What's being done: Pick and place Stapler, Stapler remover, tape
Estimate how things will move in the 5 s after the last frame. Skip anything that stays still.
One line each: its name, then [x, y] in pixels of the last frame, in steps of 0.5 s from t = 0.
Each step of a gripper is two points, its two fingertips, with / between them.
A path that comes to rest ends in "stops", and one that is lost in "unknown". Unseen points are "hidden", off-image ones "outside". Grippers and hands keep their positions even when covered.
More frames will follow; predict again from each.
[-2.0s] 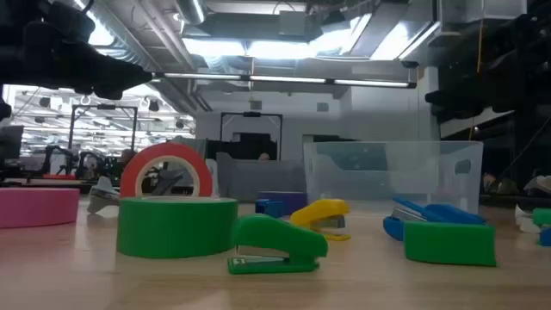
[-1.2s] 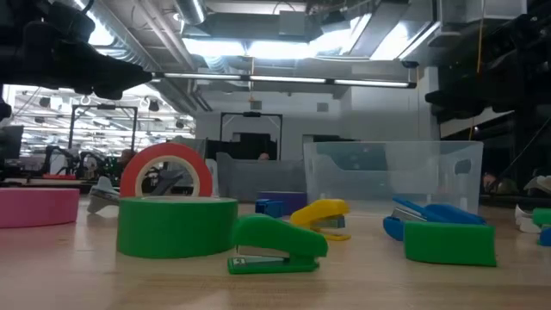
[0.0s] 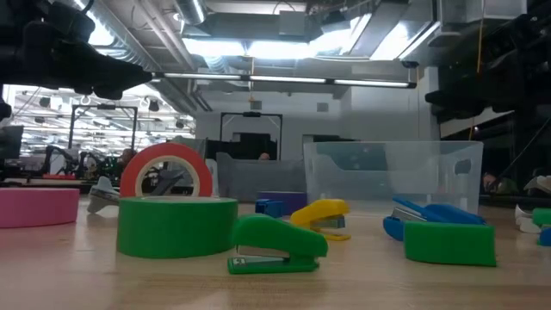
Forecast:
robot's right gripper: [435, 87]/[419, 96] [436, 87]/[419, 96] [444, 98]/[422, 103] [431, 39]/[407, 71] [460, 38]/[426, 80] outside outside outside/[549, 148] outside/[525, 191] outside/[530, 204] outside/[527, 199]

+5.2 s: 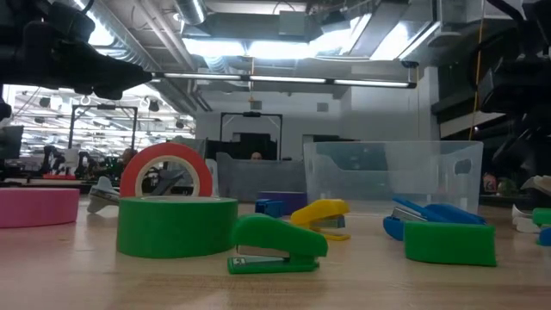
white stapler: [537, 205] [526, 204] [524, 204] [521, 203] [511, 192] [467, 141] [417, 113] [399, 148] [403, 177] [408, 197] [408, 198]
robot's right gripper: outside/[533, 195] [545, 189]/[543, 190] [548, 181]/[525, 195] [529, 183]/[517, 190] [518, 178]/[517, 178] [484, 118]/[484, 118] [400, 94]/[400, 95] [402, 127]/[402, 127] [414, 149]/[414, 150] [429, 143]/[429, 144] [431, 142]/[431, 145]

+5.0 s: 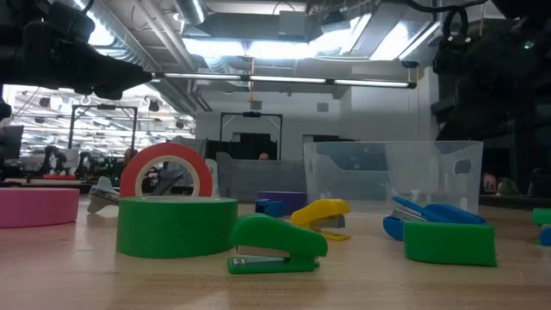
robot's right gripper: [431, 142]/[431, 145] [417, 112]/[416, 115] [427, 101]/[423, 105] [471, 92]/[461, 99] [536, 80]/[516, 91] outside outside outside outside outside outside

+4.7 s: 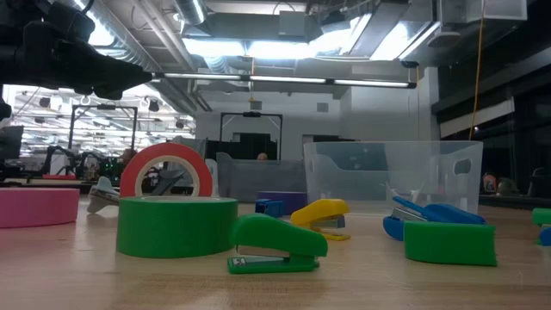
gray stapler: hidden hidden hidden [548, 108] [490, 102] [438, 96] [425, 110] [426, 143] [418, 142] [425, 174] [435, 190]
robot's right gripper: outside outside outside outside [503, 108]/[503, 108] [440, 103]/[440, 103] [434, 108]/[434, 108] [434, 131]/[434, 131] [425, 133]/[425, 133] [426, 135]/[425, 134] [419, 125]/[414, 126]

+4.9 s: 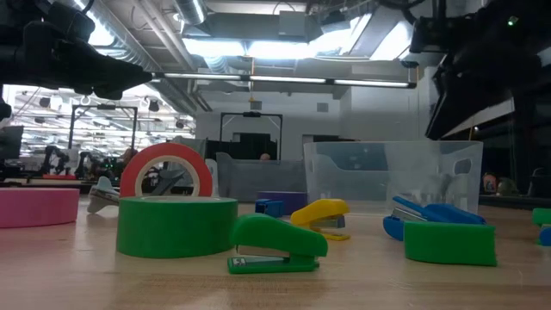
clear plastic bin: [393, 179] [393, 179] [393, 179] [393, 179] [393, 179] [393, 179] [393, 179] [393, 179] [392, 179] [388, 179] [381, 179]
purple tape roll: [284, 203] [284, 203] [284, 203] [284, 203] [284, 203] [284, 203] [284, 203] [284, 203] [284, 203] [281, 203] [272, 202]
robot's right gripper: [423, 134]/[420, 133] [443, 74]/[431, 82] [499, 25]/[477, 46] [517, 1]/[515, 3] outside outside/[546, 102] outside/[531, 118] outside/[529, 166] outside/[512, 191] outside/[500, 215] outside/[528, 223]

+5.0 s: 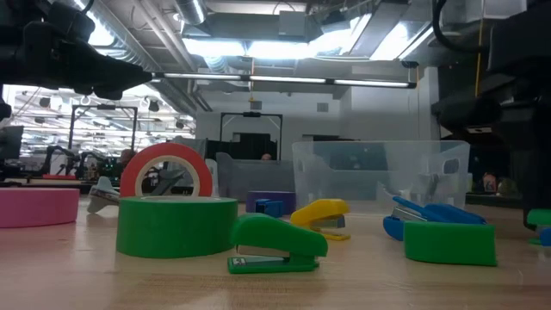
green staple remover: [543, 226] [468, 166] [394, 106] [346, 67] [338, 58] [311, 76] [301, 123] hidden hidden hidden hidden
robot's right gripper: outside/[528, 223] [542, 154]/[515, 155] [411, 81]/[398, 86] [307, 65]/[304, 67] [380, 29]/[364, 39] [286, 75]/[284, 78] [287, 122]/[289, 123] [290, 151]/[292, 151] [292, 153]/[295, 154] [295, 156]/[298, 156] [296, 152]/[302, 151]

